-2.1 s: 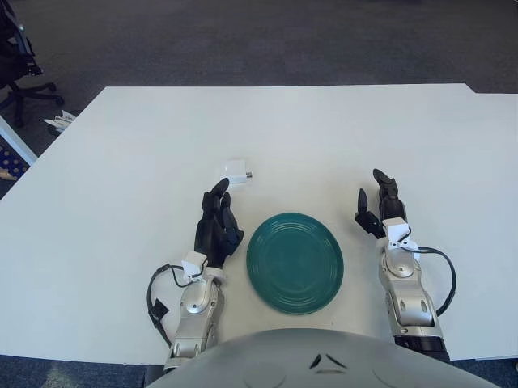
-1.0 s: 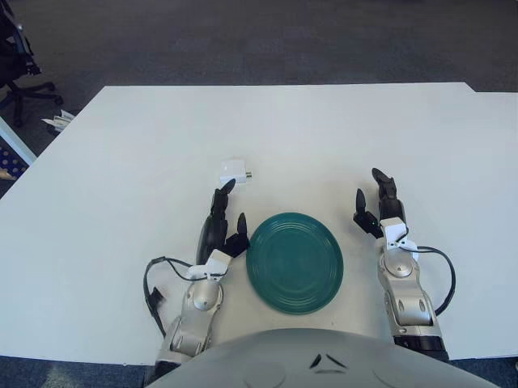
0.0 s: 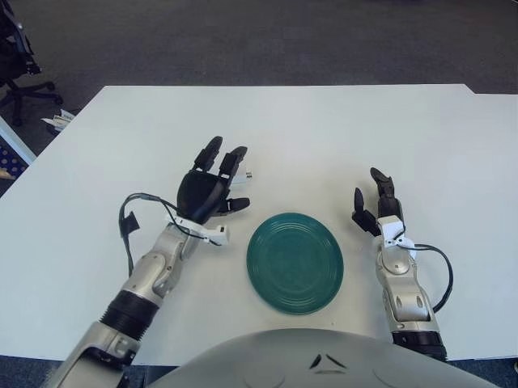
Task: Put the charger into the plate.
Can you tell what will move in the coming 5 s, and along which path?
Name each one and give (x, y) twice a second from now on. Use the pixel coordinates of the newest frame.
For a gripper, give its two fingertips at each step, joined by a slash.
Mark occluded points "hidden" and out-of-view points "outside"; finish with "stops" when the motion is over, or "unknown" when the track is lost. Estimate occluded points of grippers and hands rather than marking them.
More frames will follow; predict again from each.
left gripper: (249, 201)/(246, 148) (247, 182)/(246, 130) (252, 179)/(253, 131) (255, 180)/(258, 137) (258, 190)/(263, 153) (258, 193)/(262, 162) (257, 193)/(261, 165) (256, 193)/(261, 164) (255, 192)/(260, 164) (255, 189)/(257, 167) (248, 181)/(251, 169)

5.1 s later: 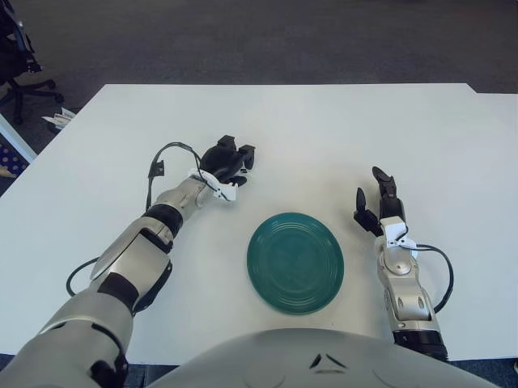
white charger: (232, 167) (232, 168) (232, 170) (232, 171) (234, 167) (237, 152) (239, 150) (240, 151) (251, 154) (263, 158) (275, 166)
left gripper: (246, 179)/(249, 169) (246, 179)/(250, 167) (247, 180)/(254, 168) (246, 181)/(255, 169) (247, 178)/(256, 166) (248, 164)/(259, 152) (250, 162)/(262, 151) (251, 162)/(262, 153) (262, 168)/(276, 161) (272, 174)/(290, 169) (283, 186)/(304, 183)

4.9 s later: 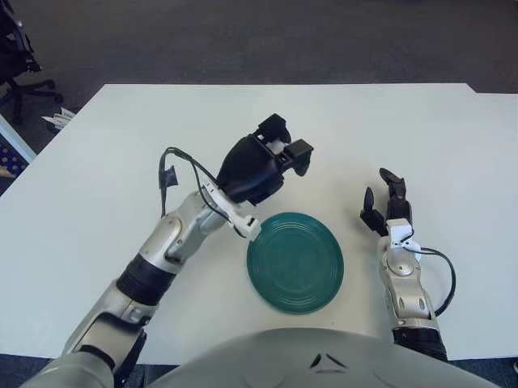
white charger: (273, 160) (285, 191) (291, 220) (290, 237) (289, 245) hidden hidden hidden hidden (296, 265) (296, 265)
left gripper: (281, 179)/(301, 175) (291, 213)/(314, 211) (294, 247)/(319, 246) (293, 267)/(318, 264) (293, 276)/(318, 269) (293, 279)/(317, 271) (295, 285)/(317, 279) (296, 288)/(318, 286) (302, 289)/(322, 284) (316, 290)/(335, 262) (322, 287)/(343, 224)

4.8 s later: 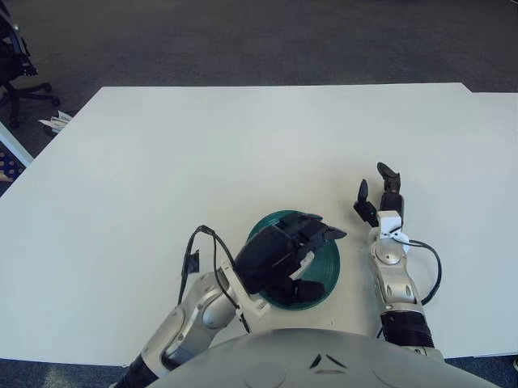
left gripper: (325, 289)/(346, 234) (317, 284)/(339, 209) (308, 266)/(326, 194) (278, 236)/(294, 173) (232, 206)/(249, 164) (205, 199)/(228, 174) (193, 201)/(211, 173) (193, 210)/(207, 180) (194, 217)/(210, 187) (195, 223)/(212, 192) (195, 225)/(212, 193)
right gripper: (364, 179)/(378, 162) (363, 180)/(378, 162) (362, 181)/(376, 162) (361, 182)/(375, 162) (360, 182)/(375, 163) (360, 182)/(374, 164) (361, 185)/(373, 165) (361, 188)/(373, 168) (365, 192)/(376, 172) (369, 196)/(379, 175) (370, 198)/(380, 176)

